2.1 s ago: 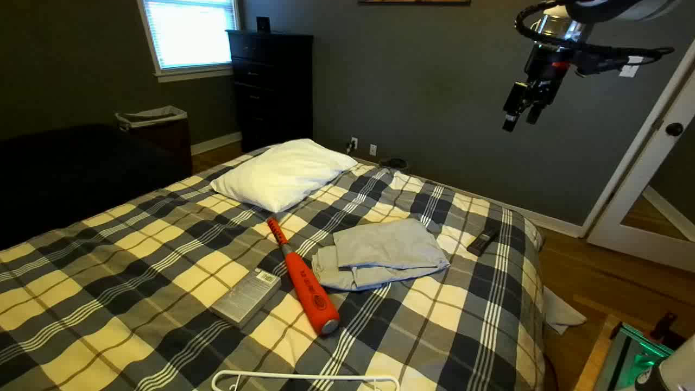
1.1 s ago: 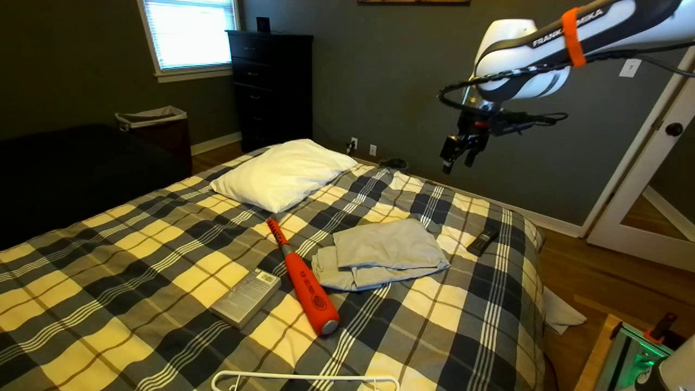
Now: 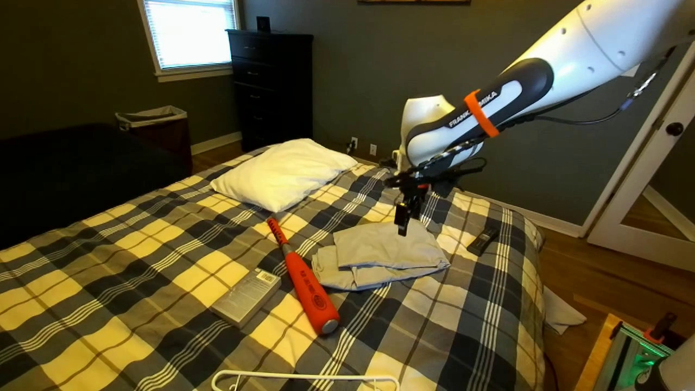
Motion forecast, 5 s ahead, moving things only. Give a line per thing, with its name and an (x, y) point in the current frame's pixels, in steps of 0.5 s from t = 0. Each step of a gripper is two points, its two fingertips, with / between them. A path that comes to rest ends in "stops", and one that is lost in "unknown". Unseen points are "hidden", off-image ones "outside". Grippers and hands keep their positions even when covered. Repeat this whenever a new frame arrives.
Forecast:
gripper: (414, 219)/(403, 235) (396, 242)/(388, 260) (388, 244)/(383, 267) (376, 235)/(371, 260) (375, 235)/(370, 260) (376, 233)/(371, 258) (371, 231)/(366, 256) (360, 239)/(356, 263) (347, 246)/(344, 272) (345, 251)/(343, 265) (348, 257)/(348, 258)

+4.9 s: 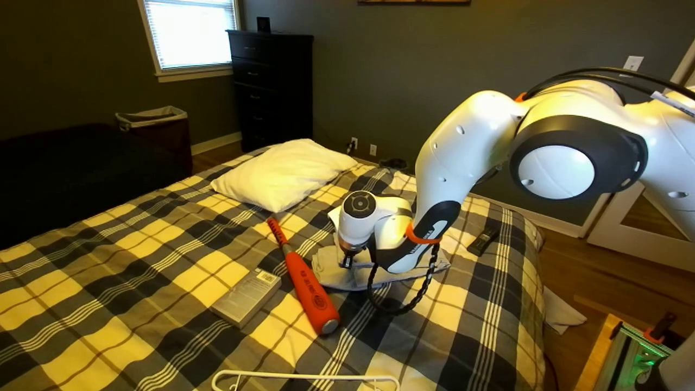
grey cloth: (381, 254) (380, 251) (378, 249) (377, 246) (377, 243) (373, 234) (370, 236) (367, 242) stops
gripper: (348, 257)/(348, 258) (347, 249)/(347, 249) (345, 199)/(345, 200) (360, 180)/(360, 180) (358, 171)/(358, 171) (346, 129)/(346, 130) (345, 125)/(345, 125) (350, 125)/(342, 134) (346, 125)/(332, 146) (370, 142)/(358, 165) (403, 152)/(390, 176)

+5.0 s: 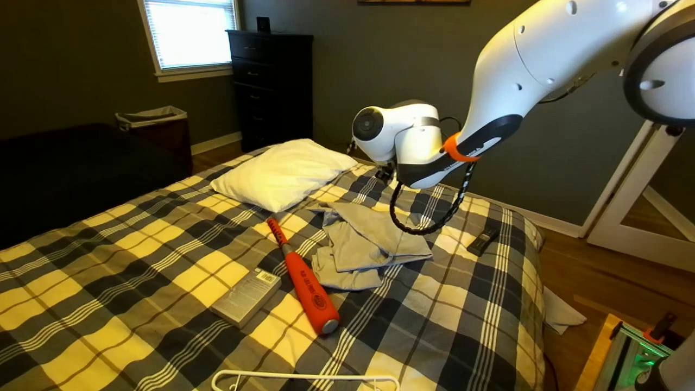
gripper: (403, 152)/(390, 176) (401, 156)/(387, 178) (405, 178)/(387, 195) (428, 213)/(409, 226) (425, 219)/(406, 231) (411, 229)/(394, 240) (401, 239)/(389, 247) (393, 246)/(388, 250) (389, 249)/(389, 249) (385, 246)/(379, 251) (390, 243)/(377, 253)

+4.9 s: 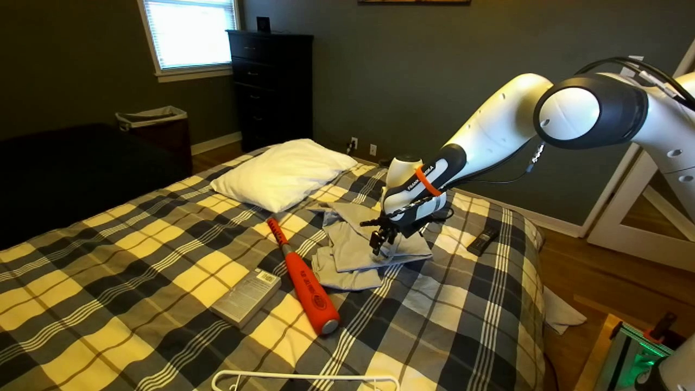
grey cloth: (367, 243) (367, 243) (367, 243) (367, 242) (367, 239) (368, 233) (369, 225) (370, 223) (370, 227) (370, 231) (370, 234)
gripper: (390, 243)/(376, 253) (387, 248)/(381, 253) (383, 247)/(383, 248) (395, 205)/(395, 206) (395, 194)/(395, 194) (391, 175)/(390, 175) (396, 151)/(396, 151) (410, 144)/(410, 144) (420, 149)/(409, 150) (407, 164)/(388, 165) (435, 189)/(414, 193)

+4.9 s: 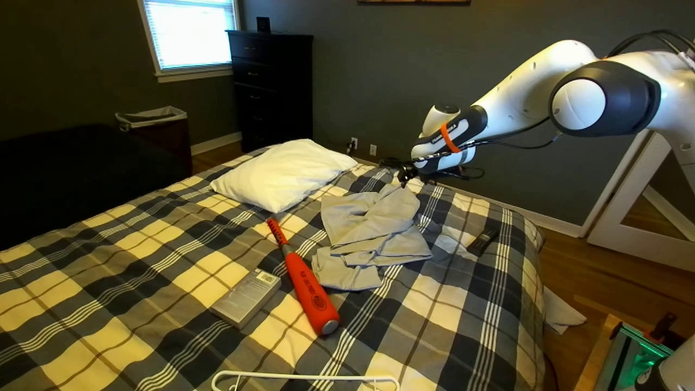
gripper: (424, 182)/(403, 186) (438, 210)/(416, 214) (432, 215)/(410, 217) (424, 229)/(403, 227) (417, 224)/(398, 220) (405, 229)/(389, 225) (401, 231)/(388, 228) (394, 228)/(392, 228) (392, 226)/(391, 225) (392, 223)/(381, 218) (422, 229)/(402, 221)

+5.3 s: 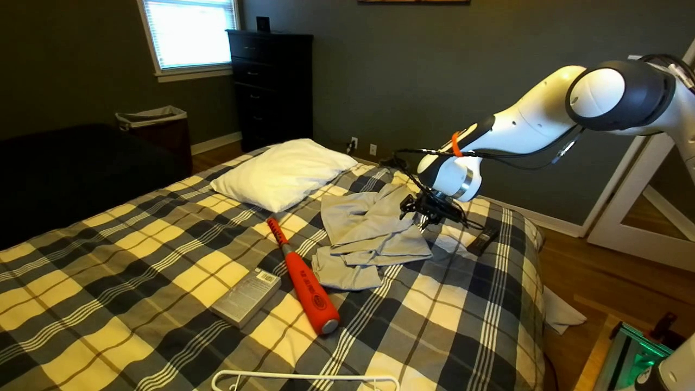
grey cloth: (370, 234) (370, 234) (370, 234) (370, 234) (370, 234) (372, 234) (374, 234) (376, 235) (377, 235) (383, 231) (391, 228)
gripper: (422, 228)/(401, 219) (412, 233)/(395, 223) (399, 232)/(392, 228) (400, 236)/(386, 228) (394, 234)/(388, 230) (389, 227)/(389, 226) (403, 218)/(403, 218) (420, 221)/(418, 221) (423, 222)/(423, 222) (461, 193)/(460, 193) (483, 181)/(483, 180)

